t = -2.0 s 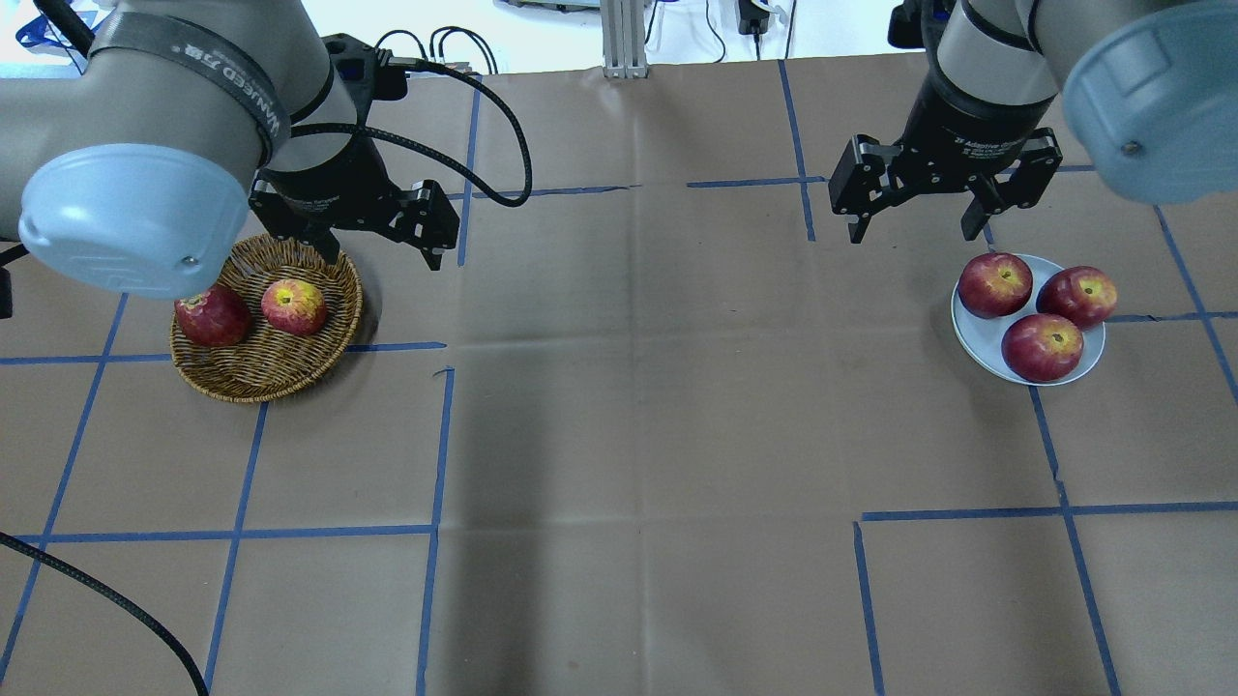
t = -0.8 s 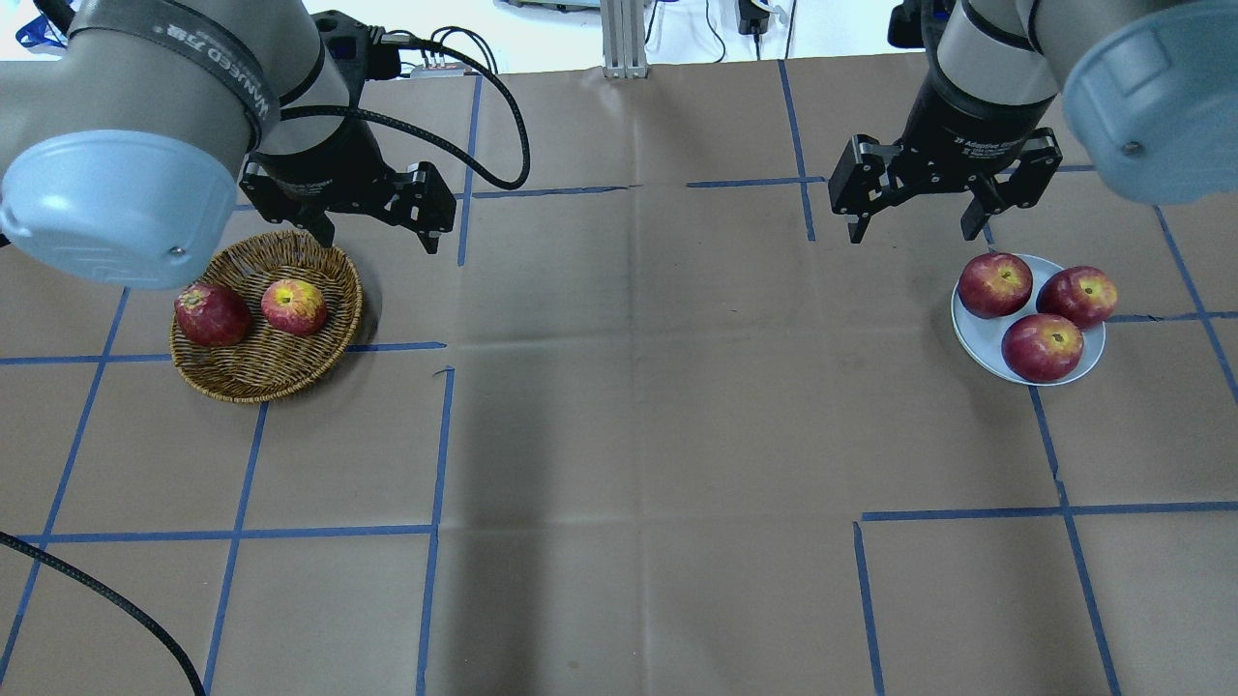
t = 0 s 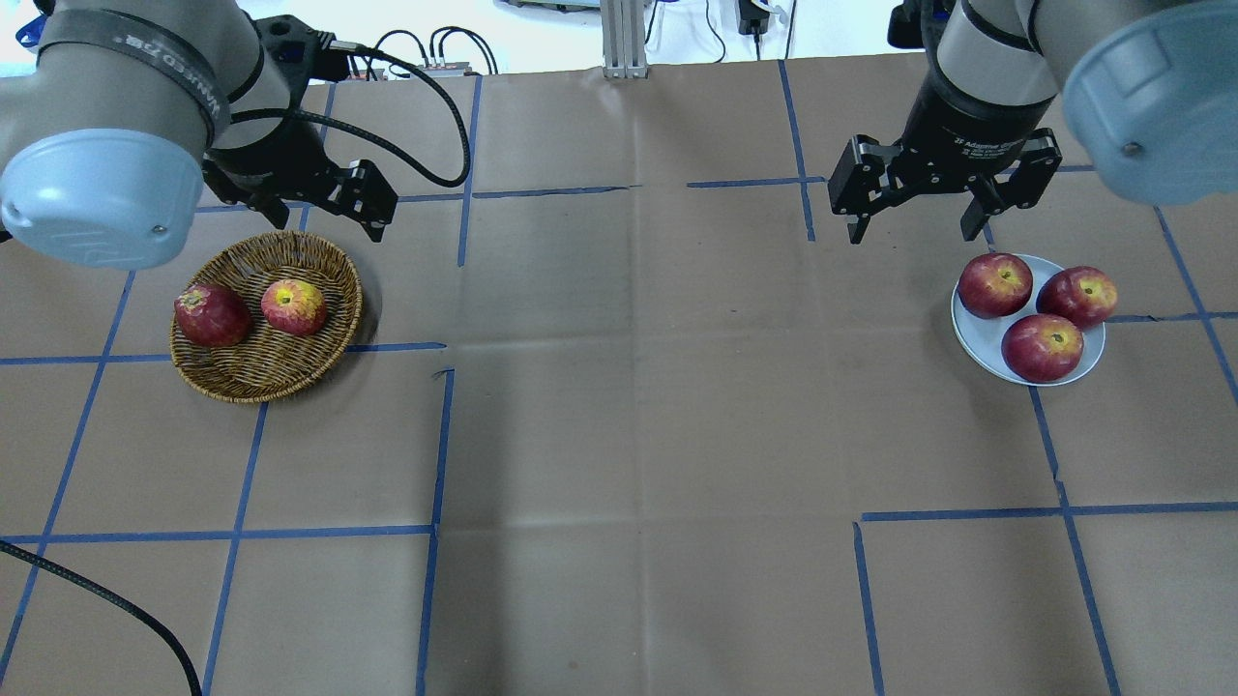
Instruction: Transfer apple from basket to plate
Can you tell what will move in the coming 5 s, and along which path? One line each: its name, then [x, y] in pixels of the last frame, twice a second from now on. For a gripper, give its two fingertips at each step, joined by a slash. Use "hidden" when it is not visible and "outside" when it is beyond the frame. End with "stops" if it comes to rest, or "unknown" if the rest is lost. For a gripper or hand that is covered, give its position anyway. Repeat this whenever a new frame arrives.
red and yellow apple: [294, 305] [294, 305] [294, 305] [294, 305] [294, 306] [294, 307] [287, 294] [313, 268] [434, 264] [576, 302] [640, 333]
robot's left gripper: [288, 222]/[376, 233] [239, 219]/[312, 237] [255, 249]/[316, 270] [263, 272]/[320, 292] [272, 294]/[328, 314] [278, 302]/[331, 321] [285, 299]/[320, 311] [292, 263]/[328, 273] [420, 262]/[459, 266] [572, 303]/[611, 302] [618, 332]/[656, 333]

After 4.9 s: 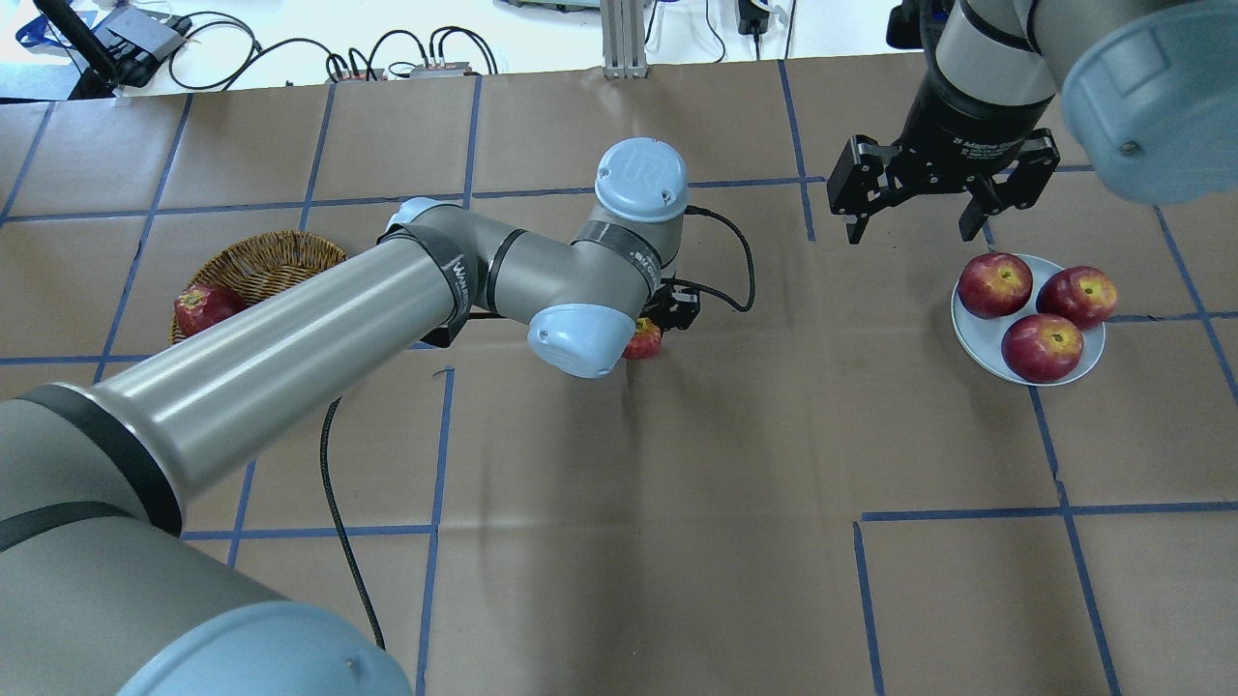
robot's left gripper: [616, 330]/[654, 330] [620, 337]/[659, 337] [609, 326]/[672, 327] [551, 252]/[630, 255] [373, 222]/[472, 235] [251, 255]/[365, 272] [236, 256]/[347, 275] stops
robot's right gripper: [856, 234]/[959, 233] [856, 234]/[959, 232] [856, 234]/[959, 232] [855, 234]/[959, 232] [855, 233]/[958, 231] [821, 221]/[920, 222] [690, 239]/[775, 244] [616, 281]/[689, 286] [609, 318]/[678, 321] [611, 329]/[677, 331] [620, 326]/[664, 327]

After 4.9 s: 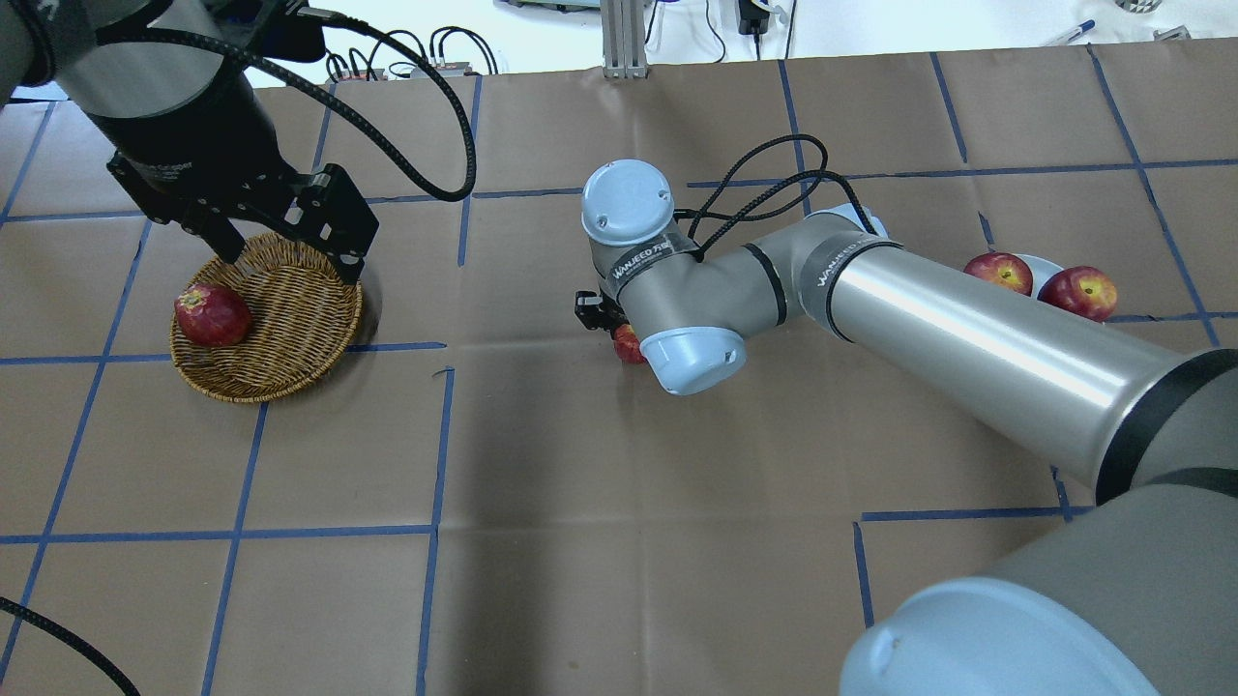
red and yellow apple: [640, 336] [652, 280] [833, 229] [1020, 196] [1086, 238] [1065, 280] stops
robot's right gripper: [619, 329]/[666, 330] [627, 279]/[672, 280] [778, 212]/[828, 210] [996, 196]/[1045, 188] [1060, 247]/[1103, 238] [1037, 282]/[1077, 272] [1037, 287]/[1079, 276] [1038, 263]/[1111, 244] [1015, 214]/[1100, 200] [913, 200]/[1011, 200] [840, 232]/[939, 233]

